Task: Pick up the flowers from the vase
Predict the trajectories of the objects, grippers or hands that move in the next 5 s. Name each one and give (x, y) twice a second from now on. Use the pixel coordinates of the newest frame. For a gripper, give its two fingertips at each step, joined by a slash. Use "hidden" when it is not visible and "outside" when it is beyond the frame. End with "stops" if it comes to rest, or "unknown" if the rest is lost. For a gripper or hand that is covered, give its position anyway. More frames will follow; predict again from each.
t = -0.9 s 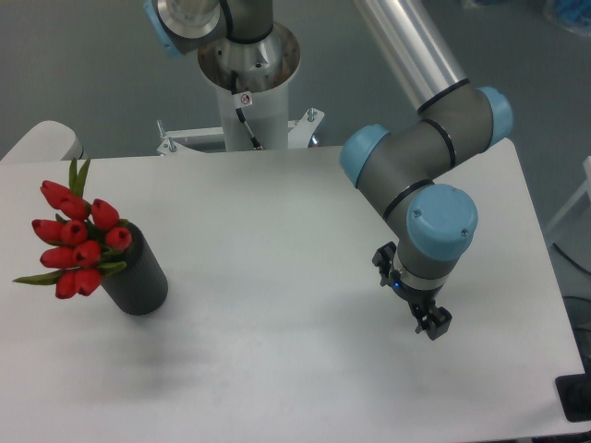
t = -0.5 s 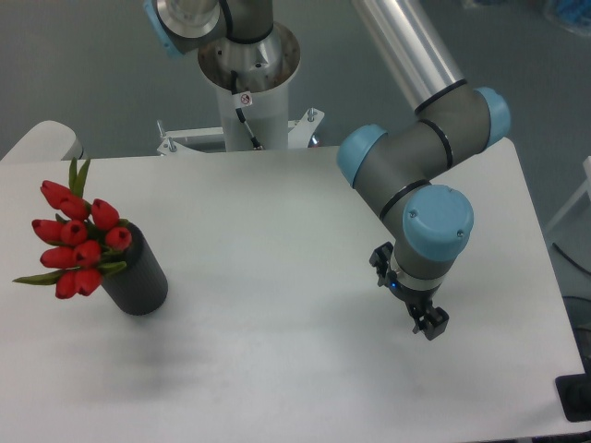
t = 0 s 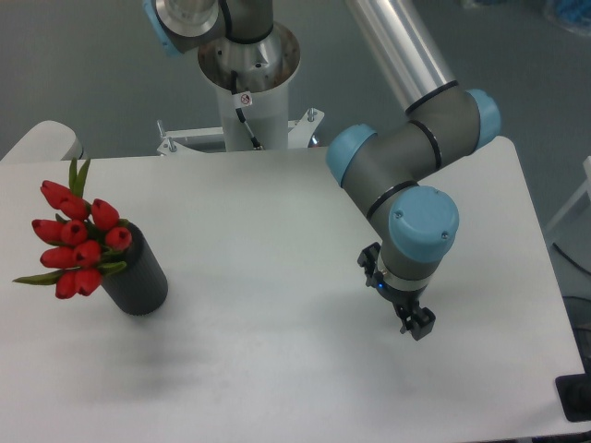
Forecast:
red tulip bouquet: (89, 246) (89, 246) (89, 246) (89, 246) (89, 246) (89, 246) (87, 246) (85, 246) (82, 246) (76, 246) (75, 243)
gripper: (404, 328)/(372, 285) (364, 329)/(332, 285) (290, 331)/(257, 286) (253, 307)/(221, 261) (217, 283)/(186, 236) (151, 270)/(127, 219) (138, 261)/(115, 211) (111, 260)/(92, 208) (97, 269)/(79, 216) (84, 255)/(79, 240) (85, 246)/(85, 246)

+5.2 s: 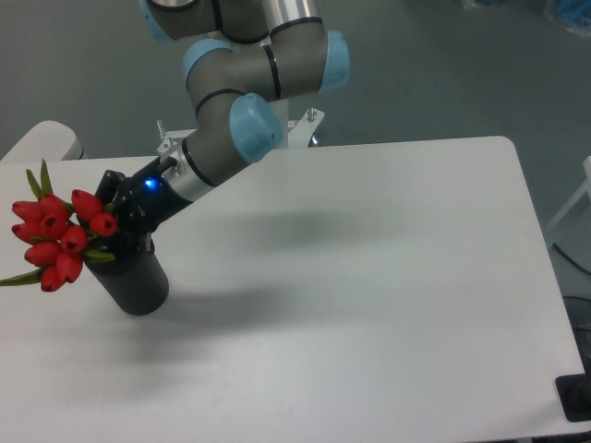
red tulip bouquet: (75, 241) (73, 224) (75, 207) (81, 195) (95, 186) (125, 192) (183, 221) (269, 267) (307, 284) (352, 297) (371, 302)
gripper: (86, 243)/(86, 243) (80, 229)/(80, 229) (76, 220)/(76, 220) (80, 208)/(80, 208) (83, 201)/(83, 201) (106, 196)/(106, 196) (173, 245)/(173, 245) (270, 279)/(268, 278) (313, 285)/(313, 285) (362, 294)/(362, 294) (387, 302)/(387, 302)

